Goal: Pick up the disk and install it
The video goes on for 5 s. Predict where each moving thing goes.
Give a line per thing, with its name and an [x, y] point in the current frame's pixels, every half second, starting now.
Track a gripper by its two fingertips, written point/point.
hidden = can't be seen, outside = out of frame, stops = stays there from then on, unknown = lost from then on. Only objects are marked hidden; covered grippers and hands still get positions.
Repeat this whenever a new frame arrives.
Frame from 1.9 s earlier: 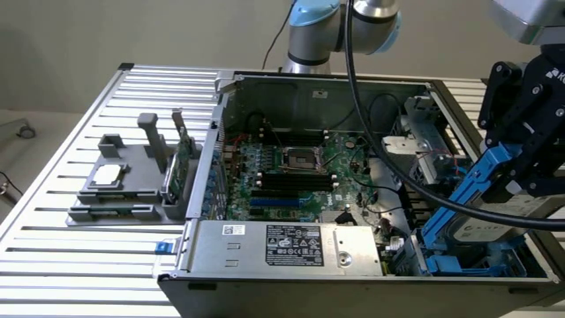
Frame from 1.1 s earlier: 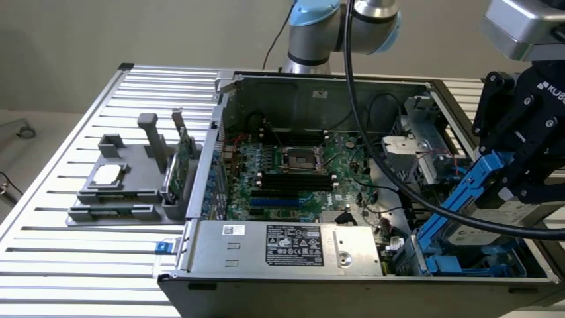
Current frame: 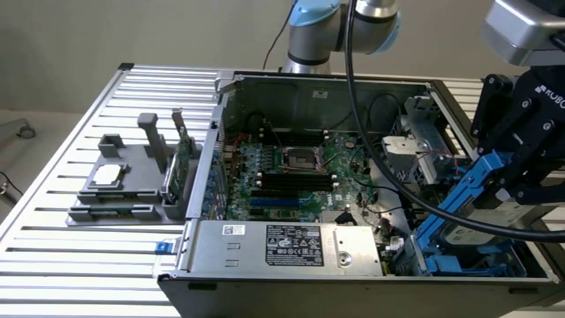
hard disk in blue caddy: [488, 206] [490, 205] [492, 205] [493, 204] [493, 205] [496, 205] stops
gripper: [470, 186]/[481, 205] [473, 185]/[485, 204] [475, 185]/[486, 204] [476, 184]/[488, 204] [477, 186]/[488, 205] [479, 185]/[491, 205] stops

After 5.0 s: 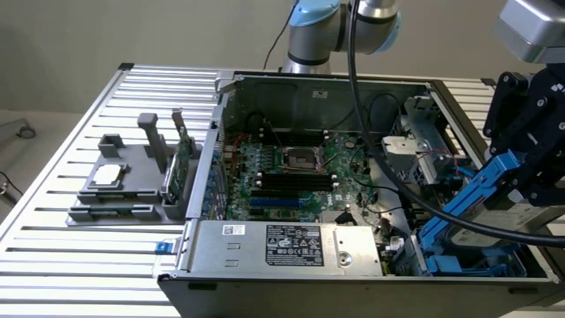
hard disk in blue caddy: [498, 206] [496, 208] [494, 210] [492, 212] [488, 214] [485, 216] [482, 218] [478, 220] [475, 223] [471, 226] [467, 229]
gripper: [482, 185]/[494, 205] [481, 187]/[492, 207] [480, 189]/[491, 208] [477, 191]/[488, 211] [475, 192]/[485, 212] [473, 194]/[483, 213] [469, 196]/[479, 216] [466, 199]/[475, 219] [462, 202]/[471, 221] [458, 205]/[467, 225] [454, 209]/[463, 228]

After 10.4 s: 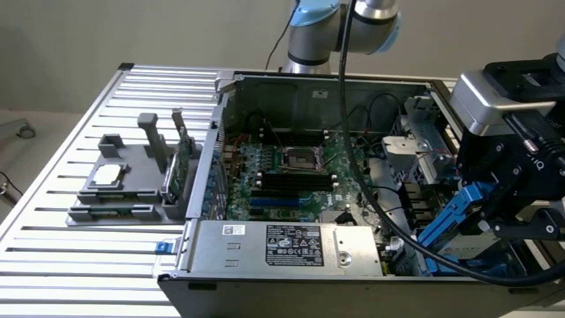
hard disk in blue caddy: [471, 229] [471, 229] [466, 236] [452, 255] [446, 262] stops
gripper: [459, 211]/[469, 230] [459, 211]/[469, 230] [457, 207]/[471, 234] [456, 202]/[474, 238] [456, 202]/[474, 238] [459, 206]/[472, 232] [466, 213]/[469, 219] [472, 211]/[472, 212] stops

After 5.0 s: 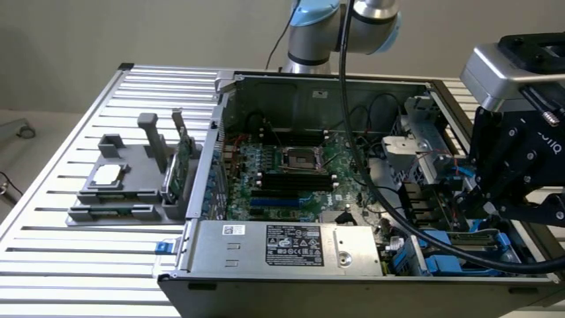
gripper: [471, 210]/[473, 213] [466, 200]/[479, 224] [465, 196]/[480, 228] [465, 198]/[477, 230] [466, 200]/[474, 231] [466, 202]/[471, 232] [467, 204]/[468, 233] [467, 206]/[465, 234] [467, 209]/[462, 235] [468, 211]/[459, 236] [468, 214]/[456, 236]

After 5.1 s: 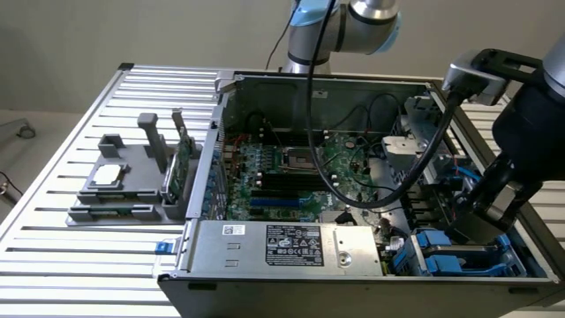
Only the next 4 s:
gripper: [468, 214]/[456, 237] [469, 217]/[453, 237] [469, 220]/[451, 237] [467, 224]/[451, 236] [467, 226]/[449, 236] [468, 228]/[448, 236] [468, 229]/[447, 235] [469, 229]/[447, 234] [468, 226]/[445, 230]

